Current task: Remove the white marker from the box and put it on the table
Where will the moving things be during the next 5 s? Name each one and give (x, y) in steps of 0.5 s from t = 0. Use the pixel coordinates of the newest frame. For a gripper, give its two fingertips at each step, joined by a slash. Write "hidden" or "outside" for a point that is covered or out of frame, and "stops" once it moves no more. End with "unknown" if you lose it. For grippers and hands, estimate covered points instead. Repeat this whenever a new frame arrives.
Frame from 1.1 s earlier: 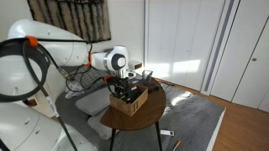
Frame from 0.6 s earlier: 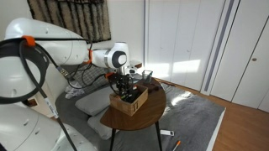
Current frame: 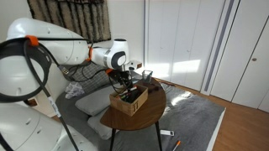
white marker: (131, 90) (131, 90) (131, 90) (130, 87) (133, 83) (142, 82) (146, 91) (149, 100) (151, 103) (154, 106) (146, 111)
gripper: (129, 91)/(122, 85) (132, 90)/(127, 85) (131, 93)/(128, 89) (130, 90)/(129, 89) (132, 76)/(131, 75) (147, 82)/(145, 81) (151, 95)/(149, 94) (153, 100)/(151, 99) (154, 102)/(151, 101) (157, 105)/(155, 104) (149, 110)/(146, 109)

